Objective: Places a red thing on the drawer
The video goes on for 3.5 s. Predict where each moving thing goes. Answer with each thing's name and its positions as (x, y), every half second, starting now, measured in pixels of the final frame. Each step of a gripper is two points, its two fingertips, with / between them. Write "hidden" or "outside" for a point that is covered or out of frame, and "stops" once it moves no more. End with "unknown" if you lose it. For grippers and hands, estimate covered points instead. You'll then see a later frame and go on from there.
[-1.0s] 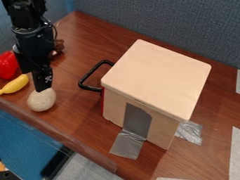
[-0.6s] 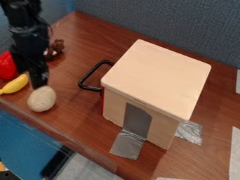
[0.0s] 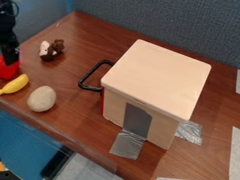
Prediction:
red bell pepper: (6, 65) (6, 65) (6, 65) (24, 55) (55, 38) (122, 38) (155, 57) (153, 62)
black robot gripper: (12, 63)/(0, 49) (6, 66)/(0, 52) (11, 71)/(0, 57) (30, 61)/(16, 49) (62, 45)/(43, 34) (127, 47)/(109, 33) (161, 64)/(142, 47) (162, 60)/(142, 42)

